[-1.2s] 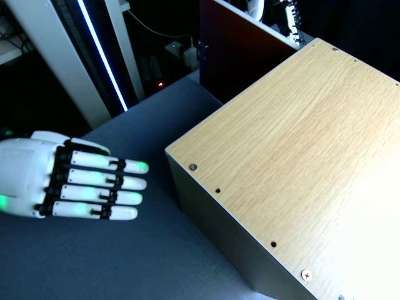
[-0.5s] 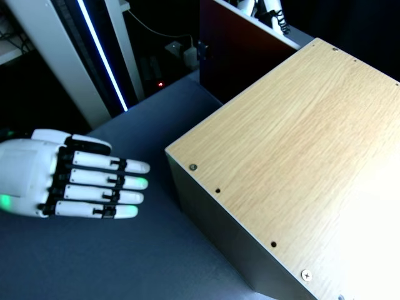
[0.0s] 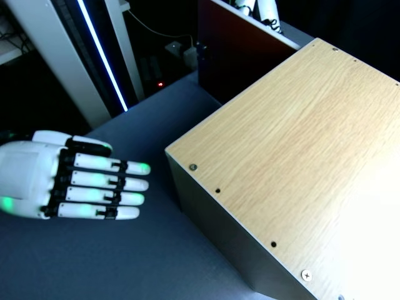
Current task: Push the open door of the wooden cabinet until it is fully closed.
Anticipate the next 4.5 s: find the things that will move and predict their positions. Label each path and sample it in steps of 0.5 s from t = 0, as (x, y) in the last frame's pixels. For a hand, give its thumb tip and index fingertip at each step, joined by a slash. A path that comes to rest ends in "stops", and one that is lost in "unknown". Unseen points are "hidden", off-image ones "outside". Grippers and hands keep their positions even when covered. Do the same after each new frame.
red-brown cabinet door: (240, 66) (233, 72) (227, 78) (221, 91) (220, 105) (223, 116) (226, 122) hidden hidden hidden
right robot hand: (239, 22)/(273, 58) (232, 27)/(265, 64) (226, 33)/(257, 71) (218, 43)/(247, 81) (212, 54)/(240, 89) (211, 63)/(236, 95) (213, 65)/(237, 96) (219, 55)/(245, 90) (235, 39)/(263, 78) (263, 17)/(298, 56)

